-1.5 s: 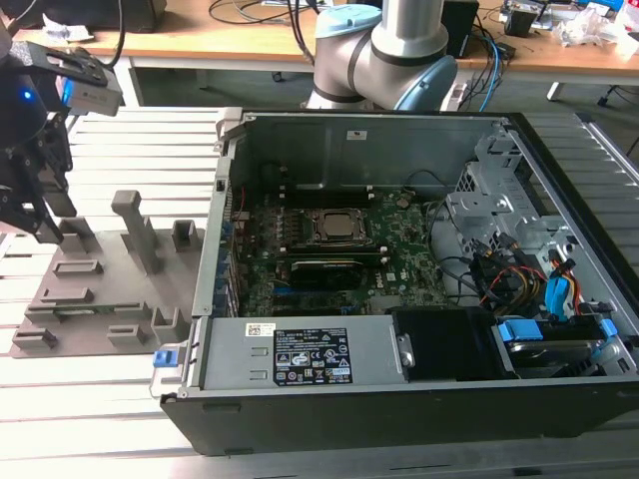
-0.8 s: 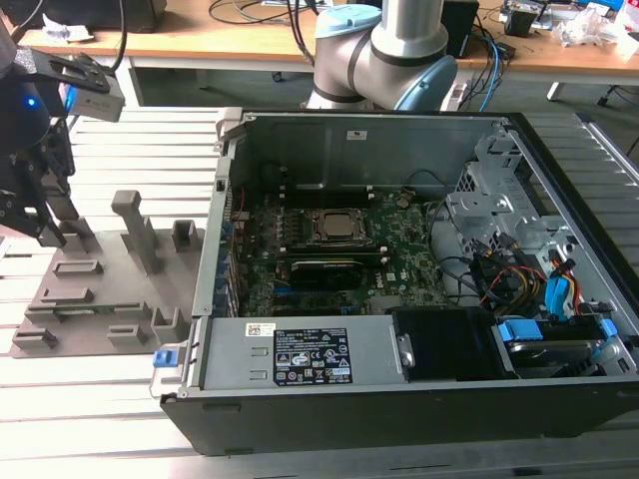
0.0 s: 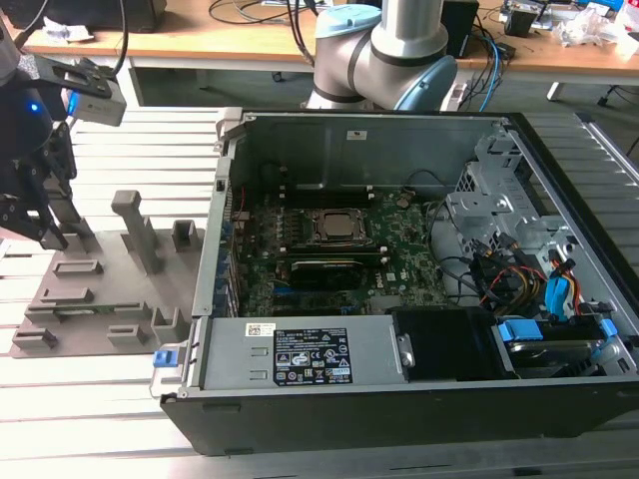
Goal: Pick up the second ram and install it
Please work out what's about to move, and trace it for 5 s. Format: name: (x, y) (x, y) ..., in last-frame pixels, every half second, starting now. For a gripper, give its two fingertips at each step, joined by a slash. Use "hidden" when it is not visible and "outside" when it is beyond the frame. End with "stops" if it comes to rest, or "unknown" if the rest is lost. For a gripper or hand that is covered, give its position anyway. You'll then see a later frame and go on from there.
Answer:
gripper: (77, 237)/(68, 261) (78, 239)/(69, 263) (80, 241)/(70, 265) (81, 244)/(72, 267) (83, 246)/(74, 270) (85, 249)/(76, 273) (86, 251)/(77, 275) (87, 253)/(79, 276) (88, 254)/(80, 278) (90, 257)/(81, 280) (91, 259)/(83, 282)

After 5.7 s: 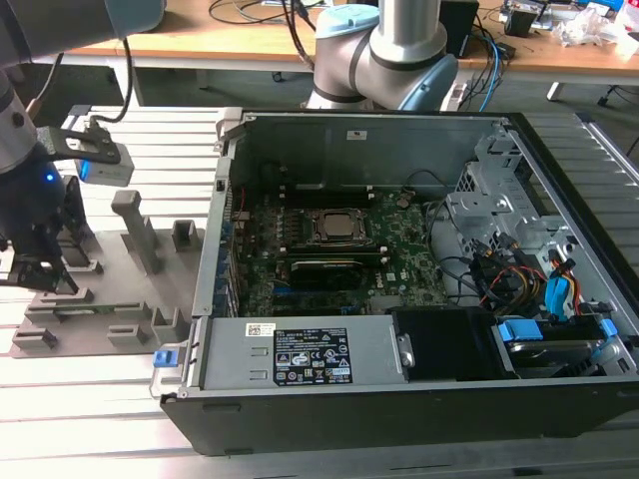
gripper: (88, 277)/(79, 301) (88, 282)/(80, 306) (90, 285)/(82, 309) (91, 286)/(83, 310) (92, 288)/(84, 312) (94, 290)/(86, 314) (97, 294)/(89, 318) (100, 298)/(92, 322) (95, 302)/(88, 325) (98, 301)/(91, 324) (98, 306)/(91, 329)

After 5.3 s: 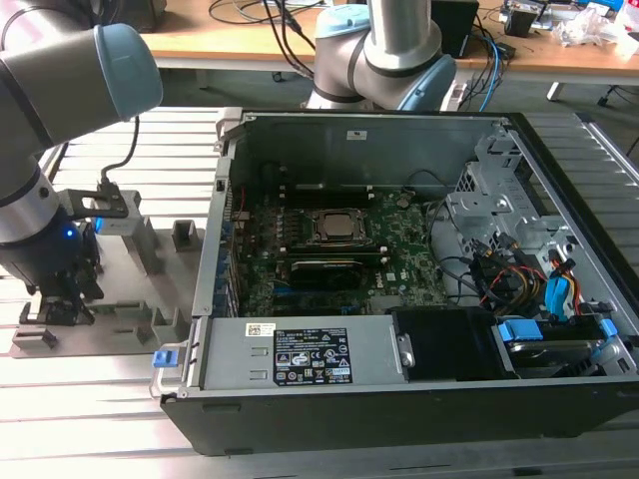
gripper: (97, 307)/(90, 329) (99, 307)/(92, 329) (98, 308)/(91, 331) (95, 317)/(94, 321) (95, 318)/(94, 320) (95, 318)/(94, 320) (95, 318)/(94, 320) (94, 316)/(93, 319) stops

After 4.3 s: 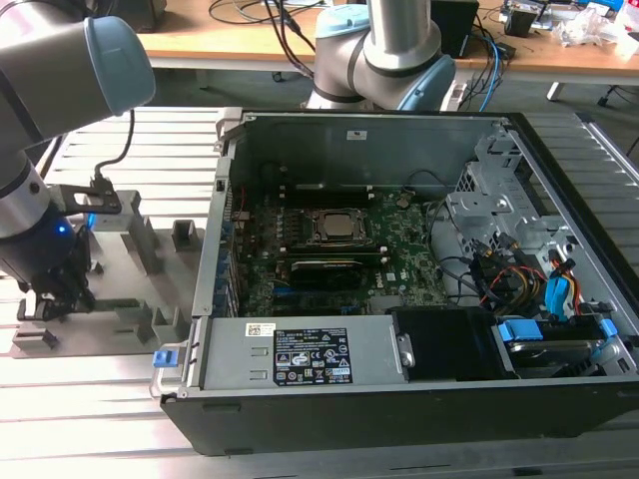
green RAM stick: (82, 305) (81, 304) (79, 303) (78, 302) (76, 299) (74, 296) (73, 293) (71, 291) (67, 285) (62, 279) (57, 272)
gripper: (93, 314)/(92, 317) (92, 313)/(91, 316) (92, 313)/(91, 316) (90, 311)/(89, 314) (88, 308)/(87, 311) (87, 306)/(86, 309) (86, 305)/(85, 308) (83, 301)/(82, 304) (79, 296)/(78, 299) (75, 291)/(74, 294) (71, 285)/(70, 288)

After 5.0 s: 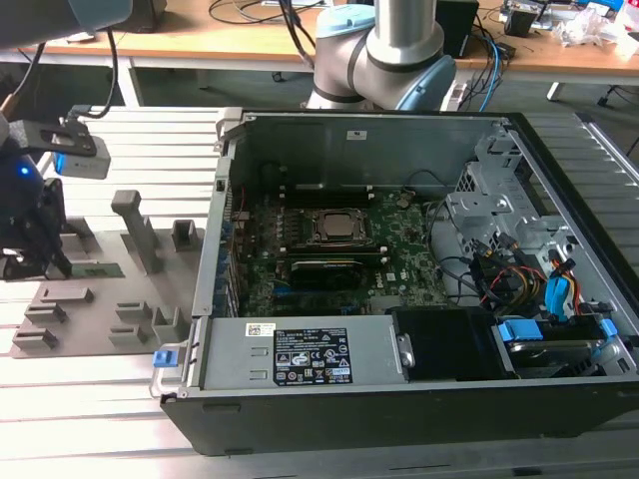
green RAM stick: (57, 272) (54, 266) (52, 261) (49, 256) (47, 251) (44, 246) (40, 241) (37, 234) (33, 227) (31, 224) (16, 199)
gripper: (71, 285)/(70, 288) (69, 277)/(68, 280) (67, 274)/(66, 277) (64, 270)/(63, 273) (61, 265)/(60, 268) (59, 261)/(57, 264) (56, 257)/(55, 260) (53, 251)/(52, 254) (50, 245)/(48, 248) (47, 240)/(46, 243) (28, 213)/(27, 216)

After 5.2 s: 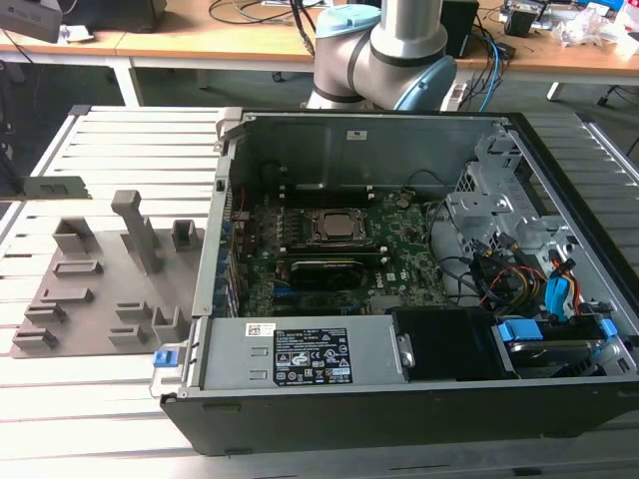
green RAM stick: (10, 189) (22, 189) (41, 189) (68, 189) (94, 189) (120, 189) (139, 188) (159, 188) (179, 188) (202, 188) (227, 188)
gripper: (27, 211)/(25, 214) (32, 211)/(31, 214) (57, 210)/(56, 213) (87, 209)/(86, 212) (110, 209)/(109, 212) (129, 208)/(128, 211) (145, 208)/(145, 211) (166, 208)/(165, 211) (185, 207)/(184, 210) (214, 206)/(214, 209) (235, 206)/(235, 209)

